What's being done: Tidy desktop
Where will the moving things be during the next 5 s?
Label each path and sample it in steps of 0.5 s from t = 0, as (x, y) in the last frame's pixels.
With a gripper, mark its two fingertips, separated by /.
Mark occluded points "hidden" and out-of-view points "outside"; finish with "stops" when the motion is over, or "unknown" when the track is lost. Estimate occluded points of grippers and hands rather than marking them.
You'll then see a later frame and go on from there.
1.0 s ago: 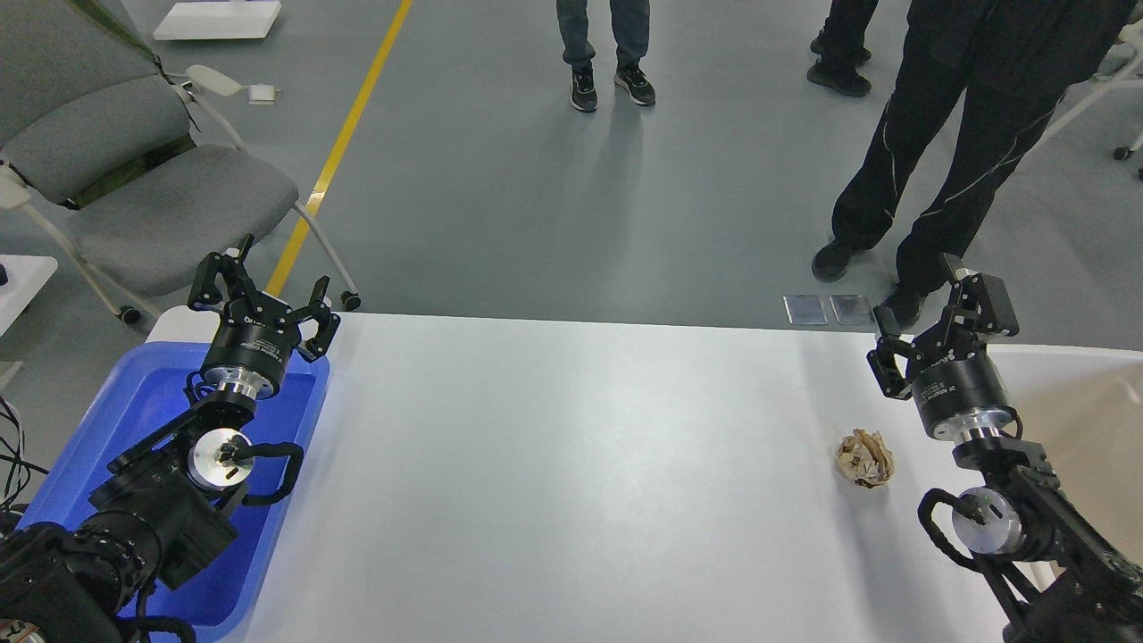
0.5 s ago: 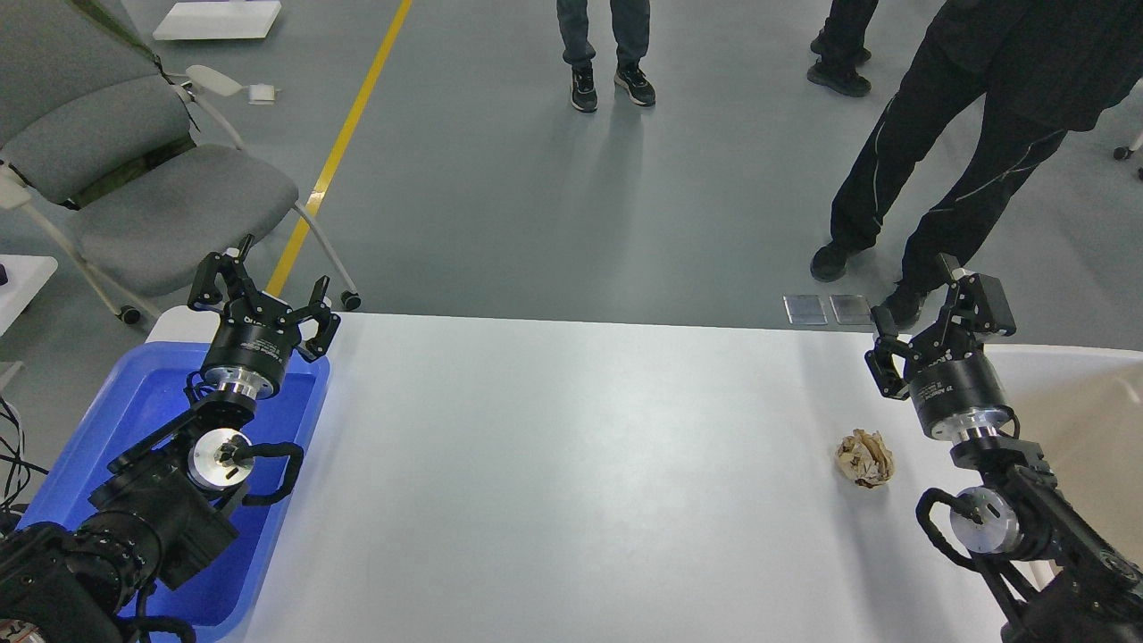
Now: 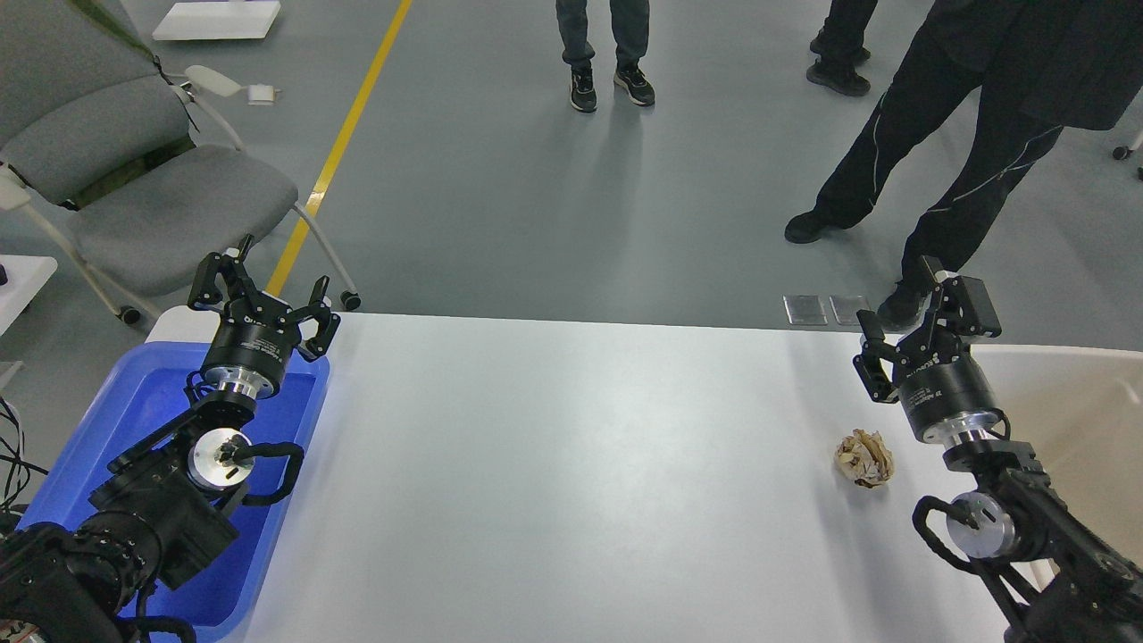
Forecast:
crumpled brown paper ball: (864, 459) (864, 459) (864, 459) (864, 459) (864, 459) (864, 459) (864, 459) (864, 459) (864, 459) (864, 459) (861, 436)
robot's right gripper: (937, 253)/(879, 300) (873, 229)/(848, 291) (795, 247)/(828, 288) (784, 322)/(841, 316) (794, 385)/(850, 362) (808, 429)/(864, 407) (813, 439)/(868, 418) (819, 447)/(874, 428) (837, 441)/(837, 441) (838, 448)/(838, 448) (831, 428)/(831, 428)

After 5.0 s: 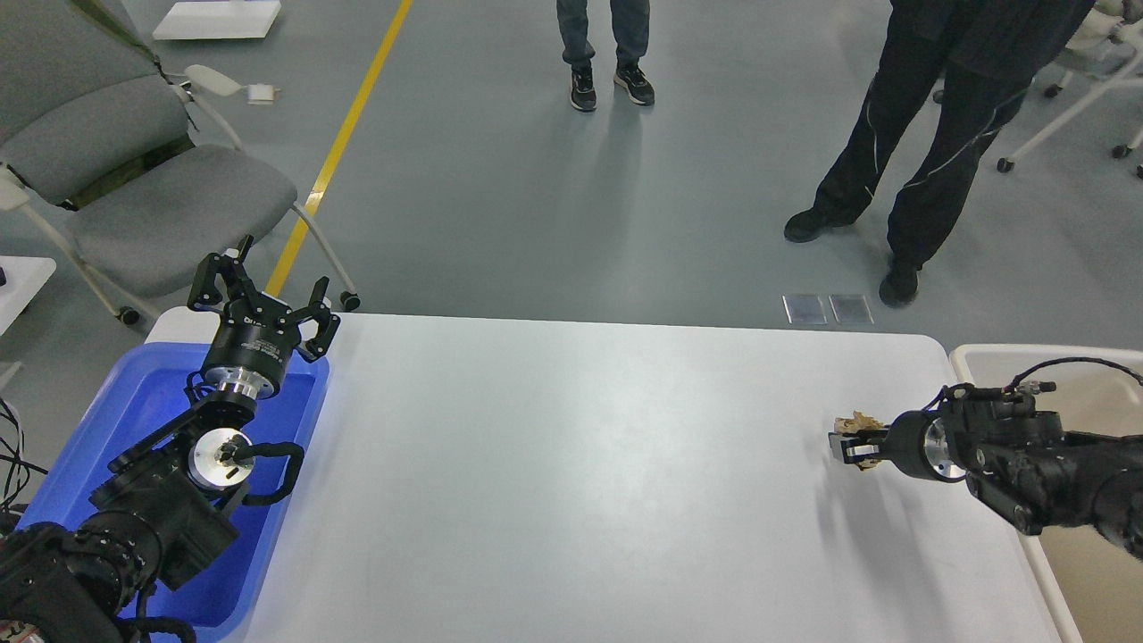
crumpled brown paper ball: (861, 439) (865, 376) (877, 315) (937, 289) (1095, 367) (1127, 452) (1129, 475) (1129, 488) hidden hidden hidden
robot's right gripper: (832, 432)/(832, 432) (823, 379)/(823, 379) (821, 303)/(821, 303) (889, 275)/(889, 275) (1077, 337)/(1077, 337) (1133, 425)/(1133, 425) outside outside outside (1127, 392)/(1133, 459) (1078, 307)/(1030, 362)

